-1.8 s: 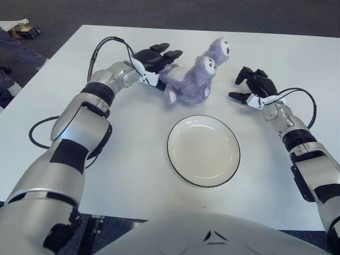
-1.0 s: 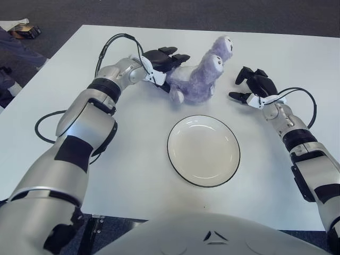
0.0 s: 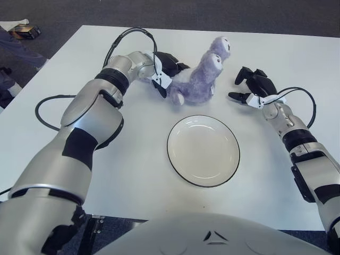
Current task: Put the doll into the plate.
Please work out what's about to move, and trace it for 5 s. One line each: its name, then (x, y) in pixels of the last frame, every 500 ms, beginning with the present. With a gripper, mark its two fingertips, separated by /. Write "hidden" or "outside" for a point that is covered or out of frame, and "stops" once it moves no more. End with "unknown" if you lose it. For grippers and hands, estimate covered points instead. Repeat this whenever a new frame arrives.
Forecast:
purple plush rabbit doll: (186, 76) (184, 75) (182, 73) (179, 71) (178, 70) (174, 65) (173, 55) (180, 49) (190, 58) (201, 71) (204, 83)
left gripper: (165, 98)/(190, 69) (166, 93)/(187, 68) (167, 88)/(185, 66) (166, 84)/(182, 65) (165, 82)/(179, 64) (160, 79)/(173, 59) (156, 71)/(172, 47) (161, 63)/(177, 35) (169, 72)/(190, 42) (178, 86)/(206, 53) (179, 99)/(210, 66)

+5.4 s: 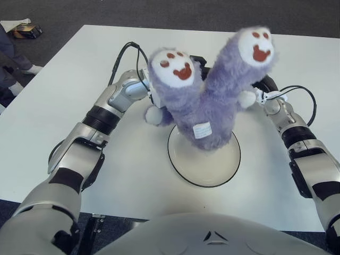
purple plush rabbit doll: (206, 93) (209, 99) (212, 105) (215, 110) (221, 113) (225, 119) (225, 124) (226, 132) (224, 147) stops
white plate with dark rim: (203, 151) (203, 151) (203, 151) (203, 151) (206, 152) (207, 154) (208, 154) (209, 157) stops
left gripper: (181, 109)/(214, 77) (182, 112)/(212, 81) (183, 116)/(211, 86) (184, 120)/(210, 90) (186, 123)/(213, 96) (188, 127)/(217, 101) (188, 131)/(220, 108) (190, 132)/(223, 114) (190, 123)/(218, 119) (190, 113)/(211, 110) (183, 108)/(205, 105)

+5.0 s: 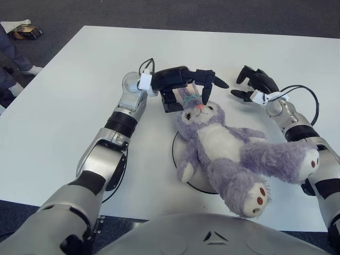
left gripper: (183, 108)/(205, 105) (166, 74)/(201, 69) (143, 74)/(179, 46) (138, 66)/(158, 33) (133, 65)/(141, 49) (132, 65)/(138, 56) (132, 65)/(138, 61) (134, 71)/(140, 69) (139, 77)/(146, 75) (142, 80)/(148, 78) (144, 82)/(149, 79)
right gripper: (231, 92)/(237, 83) (231, 88)/(237, 80) (231, 89)/(239, 81) (232, 89)/(240, 81) (239, 81)/(246, 77) (245, 82)/(254, 75) (250, 85)/(262, 75) (249, 87)/(262, 77) (247, 90)/(257, 81) (243, 92)/(252, 83) (242, 94)/(249, 88)

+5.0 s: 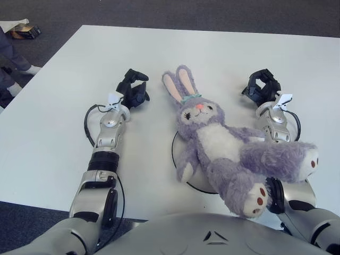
left gripper: (144, 82)/(149, 79) (144, 82)/(148, 80) (145, 83)/(148, 80) (145, 83)/(148, 80) (144, 83)/(147, 80) (141, 79)/(145, 76) (138, 76)/(143, 72) (137, 75)/(142, 72) (138, 73)/(143, 70) (139, 74)/(144, 71) (140, 75)/(144, 72)
right gripper: (242, 94)/(249, 88) (242, 96)/(248, 89) (242, 97)/(247, 90) (243, 98)/(246, 90) (243, 103)/(246, 94) (243, 111)/(246, 101) (243, 113)/(246, 103) stops

